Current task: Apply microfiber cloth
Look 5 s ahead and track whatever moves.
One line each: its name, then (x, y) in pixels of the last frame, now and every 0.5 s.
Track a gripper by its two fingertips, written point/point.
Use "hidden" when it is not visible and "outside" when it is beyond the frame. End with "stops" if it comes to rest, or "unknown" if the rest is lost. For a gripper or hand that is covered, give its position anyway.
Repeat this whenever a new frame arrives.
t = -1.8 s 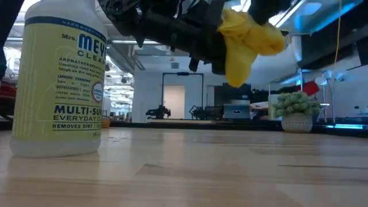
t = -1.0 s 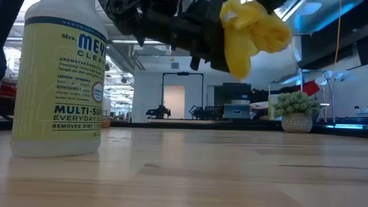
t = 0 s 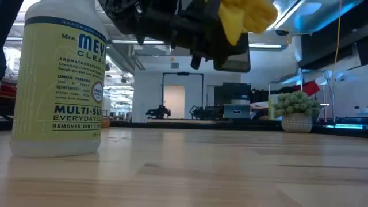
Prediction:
yellow microfiber cloth: (244, 12) (256, 39) (241, 17) (251, 23) (251, 34) (248, 38) (244, 35) (244, 34) (244, 33) (274, 45) (259, 41)
black smartphone: (231, 39) (229, 43) (231, 45) (231, 37) (230, 42) (229, 45) (229, 44) (230, 32) (231, 20) (236, 16) (237, 15)
left gripper: (245, 50)/(241, 43) (243, 53)/(239, 46) (245, 56)/(241, 49) (245, 48)/(241, 41) (243, 53)/(240, 46) (242, 57)/(239, 50) (243, 55)/(239, 48) (245, 41)/(242, 35) (247, 28)/(244, 22) (252, 24)/(248, 19) (253, 23)/(249, 18)
right gripper: (244, 2)/(239, 0) (259, 26)/(252, 21) (243, 3)/(237, 0) (253, 7)/(247, 3) (255, 20)/(248, 15) (251, 24)/(245, 19) (248, 21)/(242, 17) (253, 18)/(247, 13) (258, 14)/(251, 10) (277, 28)/(271, 23) (261, 21)/(255, 16)

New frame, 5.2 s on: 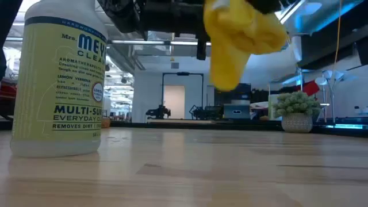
yellow microfiber cloth: (241, 35) (289, 47) (330, 107) (346, 121) (345, 129) stops
black smartphone: (237, 16) (240, 10) (239, 18) (239, 18) (239, 17) (241, 14) (246, 15) (269, 16) (274, 22) (253, 9) (250, 7)
left gripper: (252, 24)/(249, 19) (255, 17)/(252, 13) (254, 26)/(251, 21) (254, 26)/(251, 21) (255, 24)/(251, 19) (256, 22)/(254, 15) (253, 28)/(254, 13) (239, 31)/(242, 15) (228, 32)/(233, 11) (232, 27)/(237, 3) (249, 27)/(250, 12)
right gripper: (245, 13)/(239, 8) (290, 33)/(284, 29) (346, 83)/(339, 79) (366, 86)/(358, 83) outside (251, 7)/(248, 1) (249, 5)/(247, 1) (265, 6)/(263, 2) (269, 17)/(268, 12) (248, 20)/(248, 14) (243, 18)/(244, 12)

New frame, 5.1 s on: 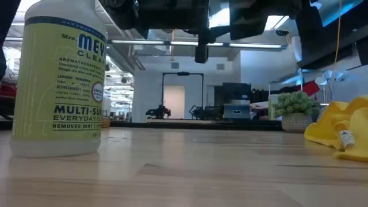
black smartphone: (249, 7) (242, 9) (235, 12) (224, 12) (201, 4) hidden hidden hidden hidden hidden hidden
left gripper: (252, 26)/(253, 14) (245, 23)/(245, 13) (239, 19)/(237, 12) (228, 15)/(225, 10) (198, 6)/(195, 2) outside outside outside outside outside outside
right gripper: (241, 17)/(243, 12) (247, 16)/(250, 8) (252, 14)/(258, 5) (253, 13)/(261, 3) (239, 17)/(246, 9) (216, 18)/(223, 14) (148, 30)/(171, 43) (102, 46)/(135, 68) (112, 29)/(140, 55) (127, 6)/(142, 42) (118, 1)/(131, 34)

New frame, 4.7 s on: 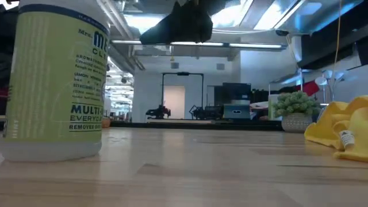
cleaner bottle with green label: (57, 72) (57, 72) (57, 72) (57, 72) (56, 72) (54, 72) (51, 72) (53, 72) (63, 72) (70, 71) (70, 71)
right gripper: (129, 0)/(140, 40) (111, 2)/(125, 30) (93, 3)/(110, 21) (75, 5)/(95, 12) (65, 6)/(91, 17) (60, 4)/(88, 18) (57, 3)/(85, 16) (59, 2)/(86, 14) (66, 2)/(89, 14) outside (287, 33)/(298, 46)

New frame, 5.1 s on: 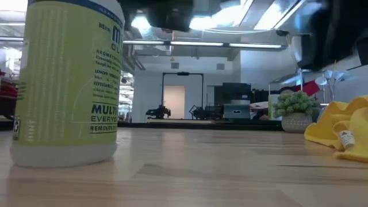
yellow microfiber cloth: (345, 129) (345, 133) (344, 136) (339, 135) (299, 85) (277, 57) (262, 39) (252, 28) (249, 28) (248, 28) (254, 27)
black smartphone: (169, 5) (214, 15) (225, 36) (231, 68) (230, 77) (235, 66) (240, 52) (243, 45) (242, 49) stops
left gripper: (167, 3)/(164, 0) (218, 17)/(215, 12) (231, 37)/(227, 32) (233, 69)/(230, 64) (235, 81)/(233, 75) (240, 70)/(237, 65) (245, 55)/(242, 51) (248, 47)/(244, 43) (246, 51)/(243, 47) stops
right gripper: (304, 60)/(319, 64) (358, 108)/(367, 112) (358, 124)/(367, 126) (353, 125)/(365, 126) (310, 66)/(308, 62) (282, 39)/(276, 35) (260, 26)/(255, 21) (244, 18)/(240, 14) (237, 22)/(235, 16) (233, 24)/(231, 18) (238, 23)/(236, 17)

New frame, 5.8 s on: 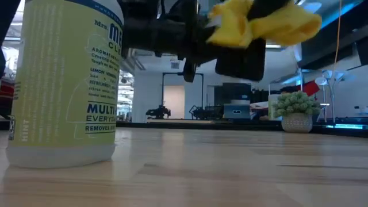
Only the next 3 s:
yellow microfiber cloth: (262, 24) (265, 21) (276, 18) (300, 16) (308, 15) (305, 16) (302, 17)
black smartphone: (243, 45) (243, 43) (243, 41) (244, 41) (245, 37) (246, 32) (247, 26)
left gripper: (247, 47)/(244, 43) (247, 44)/(244, 40) (247, 41)/(244, 37) (246, 39)/(243, 35) (246, 33)/(243, 29) (247, 26)/(244, 22) (248, 18)/(245, 14)
right gripper: (247, 21)/(244, 15) (251, 16)/(248, 10) (254, 13)/(250, 7) outside outside outside outside

